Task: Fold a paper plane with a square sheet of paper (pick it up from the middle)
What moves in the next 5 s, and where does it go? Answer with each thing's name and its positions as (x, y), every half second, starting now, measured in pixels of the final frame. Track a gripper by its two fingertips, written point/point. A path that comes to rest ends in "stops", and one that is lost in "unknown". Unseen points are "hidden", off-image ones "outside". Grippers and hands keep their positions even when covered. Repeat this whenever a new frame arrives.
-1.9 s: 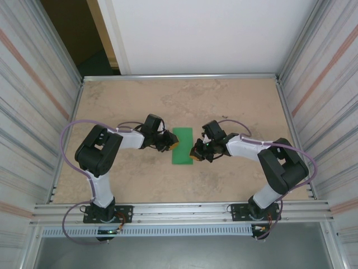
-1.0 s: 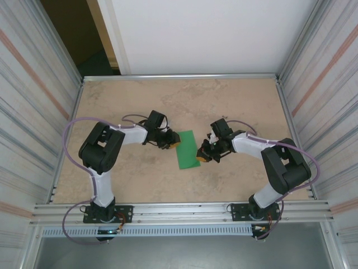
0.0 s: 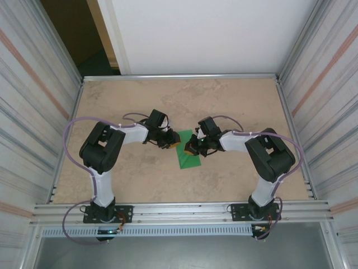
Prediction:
robot's left gripper: (178, 145)/(181, 143) (178, 145)/(181, 143) (178, 145)/(181, 143) (178, 145)/(181, 143) (178, 145)/(181, 143) (178, 145)/(181, 143) (178, 144)/(181, 143) (176, 144)/(179, 142) (162, 141)/(166, 138) (167, 149)/(171, 146) (179, 150)/(180, 150)

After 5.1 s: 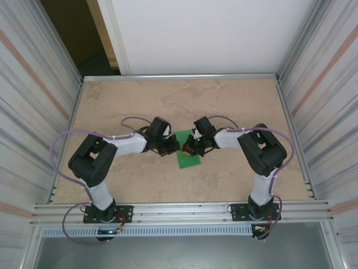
robot's left gripper: (180, 150)/(180, 149) (179, 151)/(179, 151) (179, 151)/(179, 151) (179, 151)/(179, 151) (179, 151)/(179, 151) (179, 151)/(179, 151) (179, 151)/(179, 151) (180, 151)/(180, 151) (180, 147)/(181, 147) (187, 159)/(187, 159) (185, 161)/(185, 161)
robot's right gripper: (182, 152)/(182, 152) (182, 152)/(182, 152) (183, 152)/(183, 152) (186, 148)/(186, 148) (184, 152)/(184, 152) (184, 154)/(184, 154) (194, 159)/(194, 159) (186, 152)/(186, 152) stops

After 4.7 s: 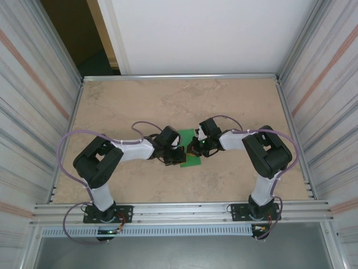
robot's left gripper: (186, 162)/(186, 162) (185, 161)/(185, 161) (184, 162)/(184, 162) (184, 162)/(184, 162) (184, 162)/(185, 162) (184, 162)/(185, 162) (184, 162)/(184, 162) (184, 162)/(184, 162) (184, 162)/(184, 162) (181, 168)/(181, 167) (182, 157)/(182, 157)
robot's right gripper: (187, 152)/(187, 152) (187, 153)/(187, 153) (187, 153)/(187, 153) (189, 152)/(189, 152) (186, 154)/(186, 154) (187, 157)/(187, 157) (197, 143)/(197, 143) (192, 143)/(192, 143) (190, 152)/(190, 152) stops

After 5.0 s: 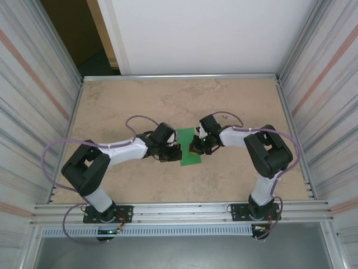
green folded paper: (188, 147) (188, 146) (188, 146) (187, 146) (187, 146) (188, 146) (188, 144) (190, 134) (193, 116) (191, 114) (189, 113)
robot's left gripper: (181, 158)/(181, 158) (185, 148)/(186, 148) (181, 149)/(181, 149) (181, 150)/(181, 149) (181, 150)/(181, 149) (181, 149)/(181, 149) (181, 149)/(181, 149) (166, 137)/(171, 134) (179, 131)/(186, 124) (185, 123)/(189, 120) (186, 121)/(187, 120)
robot's right gripper: (190, 151)/(190, 151) (195, 141)/(198, 143) (195, 145)/(199, 148) (191, 147)/(194, 149) (192, 144)/(194, 146) (193, 142)/(194, 142) (189, 145)/(190, 145) (192, 129)/(192, 129) (194, 113)/(194, 113) (193, 111)/(193, 111) (195, 110)/(195, 110)

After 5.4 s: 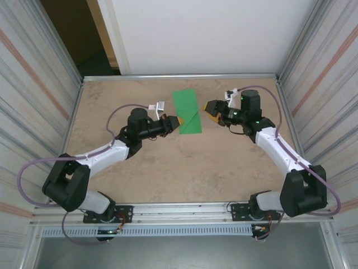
green folded paper: (187, 112) hidden (159, 135) (161, 138) (163, 140) (163, 140) (172, 143) (186, 147) stops
robot's left gripper: (183, 122)/(183, 122) (163, 123)/(163, 123) (156, 134)/(157, 134) (173, 144)/(179, 147) (154, 137)/(165, 132) (130, 147)/(143, 136) (137, 149)/(149, 138) (158, 155)/(171, 147) (171, 156)/(179, 151) (174, 157)/(180, 153) (175, 157)/(181, 154)
robot's right gripper: (203, 108)/(208, 113) (221, 113)/(232, 120) (229, 115)/(240, 123) (231, 118)/(241, 127) (201, 132)/(209, 136) (167, 138)/(171, 139) (171, 144)/(176, 145) (192, 144)/(196, 145) (191, 145)/(193, 146) stops

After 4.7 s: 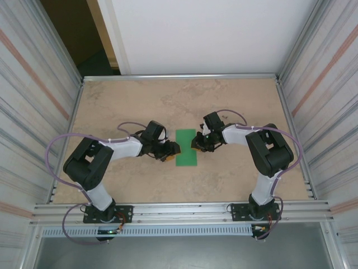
robot's left gripper: (175, 157)/(181, 154) (174, 159)/(181, 157) (176, 158)/(182, 157) (175, 157)/(182, 155) (178, 157)/(185, 155) (179, 152)/(185, 149) (180, 150)/(183, 148) (180, 149)/(180, 149) (180, 145)/(180, 145) stops
robot's right gripper: (192, 147)/(194, 148) (192, 147)/(194, 148) (192, 147)/(194, 148) (192, 147)/(194, 148) (192, 147)/(193, 148) (192, 147)/(193, 148) (191, 146)/(193, 147) (191, 138)/(202, 140) (185, 157)/(197, 148) (181, 159)/(190, 148) (184, 153)/(191, 146)

